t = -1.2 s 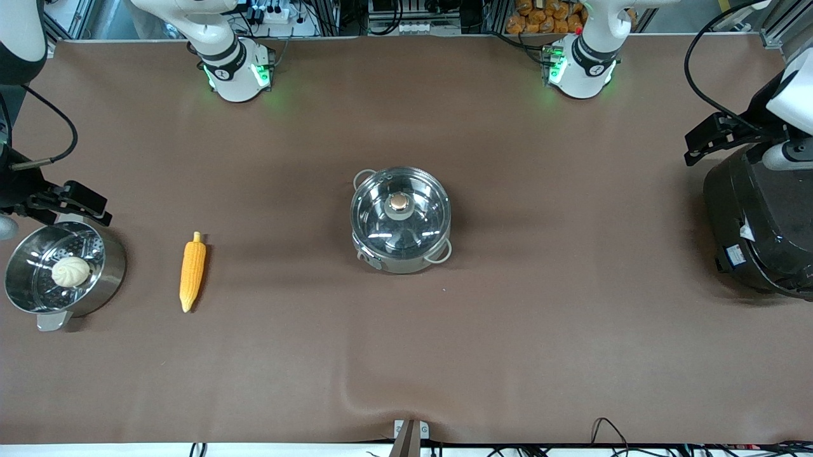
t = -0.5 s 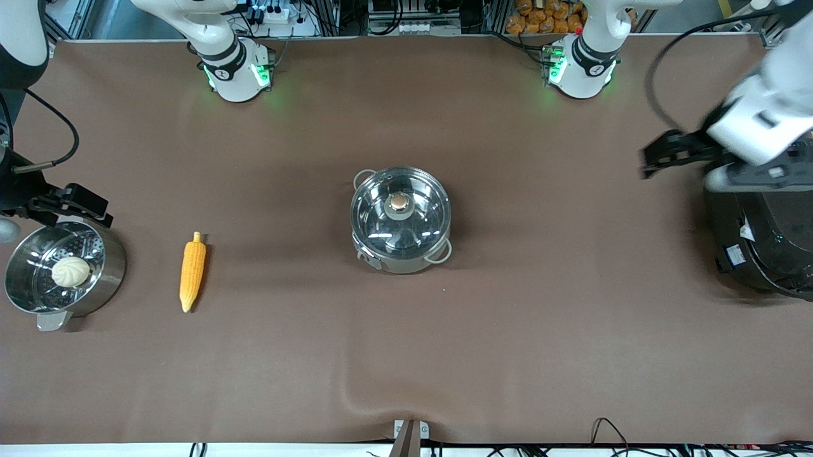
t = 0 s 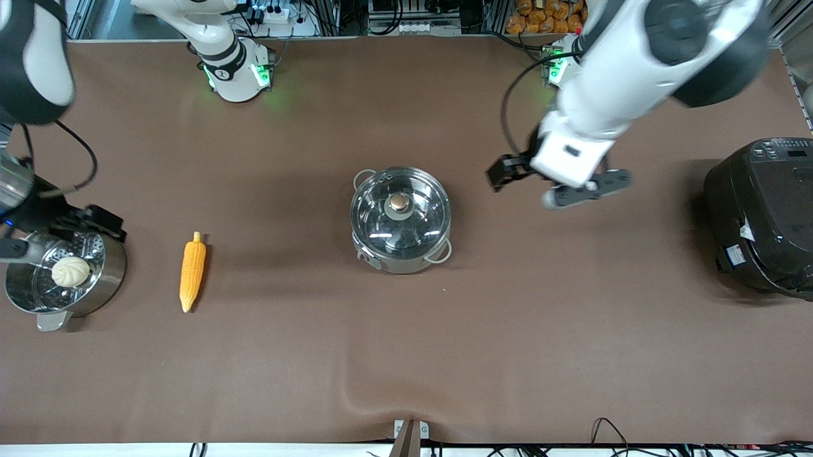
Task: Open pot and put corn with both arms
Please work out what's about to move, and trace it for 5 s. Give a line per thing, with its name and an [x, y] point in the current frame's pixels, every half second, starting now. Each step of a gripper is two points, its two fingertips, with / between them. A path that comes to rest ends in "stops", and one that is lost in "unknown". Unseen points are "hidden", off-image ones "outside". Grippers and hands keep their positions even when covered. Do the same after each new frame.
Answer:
yellow corn cob: [192, 272] [192, 272] [192, 272] [192, 272] [192, 272] [187, 274] [198, 269] [210, 263] [223, 257] [293, 233] [369, 213]
glass pot lid with knob: [400, 211] [400, 211] [400, 211] [400, 211] [400, 211] [400, 211] [402, 213] [404, 215] [406, 217] [499, 240] [562, 253]
robot's left gripper: [495, 188]/[538, 175] [404, 195]/[438, 173] [385, 205]/[415, 181] [382, 211]/[410, 188] [381, 213]/[407, 192] [382, 214]/[407, 193] [386, 214]/[406, 197] [389, 212]/[404, 199] [395, 210]/[411, 197] [494, 242]/[513, 231] [565, 248]/[586, 242]
robot's right gripper: [75, 237]/[123, 238] [115, 262]/[156, 260] [156, 265]/[191, 262] [168, 261]/[201, 258] [175, 263]/[205, 260] [183, 266]/[197, 264] [171, 263]/[185, 261] [199, 257]/[213, 254] [214, 247]/[229, 244] [277, 226]/[293, 224] [369, 192]/[384, 190]

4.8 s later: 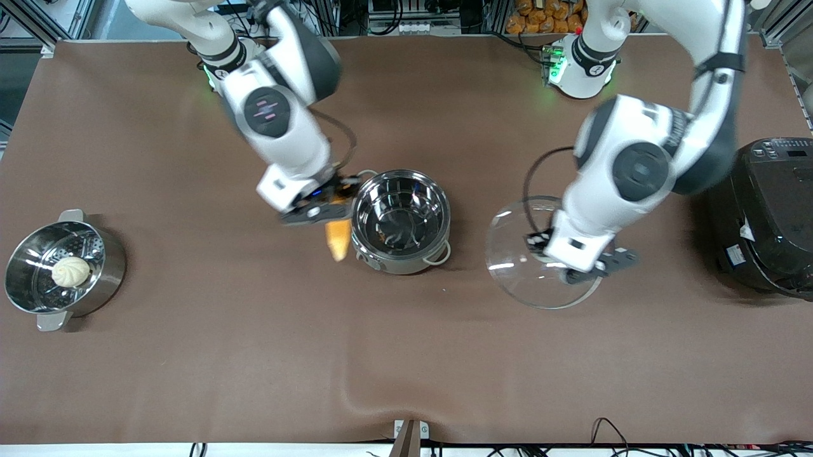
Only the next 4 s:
yellow corn cob: [337, 218] [395, 209] [398, 212] [401, 215] stops
glass pot lid with knob: [545, 253] [576, 252] [578, 247] [581, 241] stops
robot's left gripper: [539, 249]/[560, 241] [573, 250]/[593, 246] [572, 237]/[590, 236] [580, 232]/[598, 232] [584, 234]/[616, 233] [656, 174]/[709, 176] [668, 154]/[722, 155] [686, 150]/[740, 151] [679, 150]/[735, 151]
robot's right gripper: [332, 202]/[347, 200] [388, 196]/[403, 195] [387, 196]/[417, 195] [338, 211]/[377, 213] [240, 222]/[282, 226] [149, 226]/[191, 230] [91, 219]/[137, 218] [69, 195]/[117, 194] [61, 194]/[110, 193]

